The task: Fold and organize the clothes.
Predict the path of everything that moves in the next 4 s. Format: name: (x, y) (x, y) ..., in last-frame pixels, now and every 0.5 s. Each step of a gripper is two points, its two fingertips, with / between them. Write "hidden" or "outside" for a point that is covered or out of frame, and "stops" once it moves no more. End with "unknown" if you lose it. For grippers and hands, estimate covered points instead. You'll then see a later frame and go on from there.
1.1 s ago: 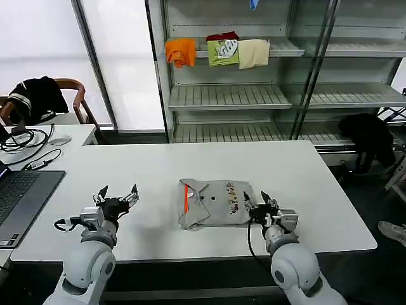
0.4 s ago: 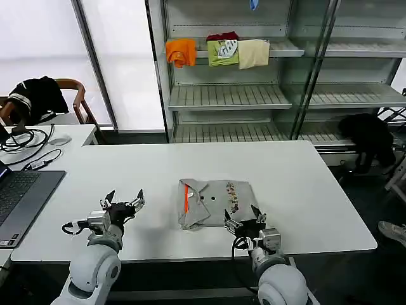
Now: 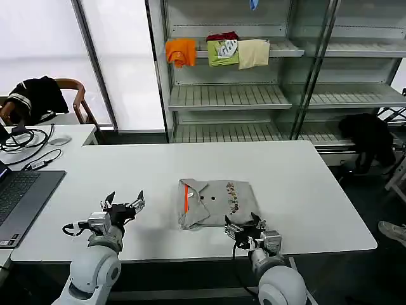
robot's left gripper: (118, 192)/(142, 191) (118, 193)/(141, 192) (119, 193)/(142, 192) (119, 194)/(142, 193) (118, 193)/(141, 191) (116, 187)/(140, 184) (112, 184)/(136, 181) stops
robot's right gripper: (226, 214)/(248, 211) (229, 218)/(251, 216) (226, 203)/(249, 202) (221, 205)/(242, 206) (225, 194)/(246, 194) (265, 177)/(289, 177) (289, 175)/(314, 176) (294, 177)/(319, 179) (297, 181)/(323, 182)

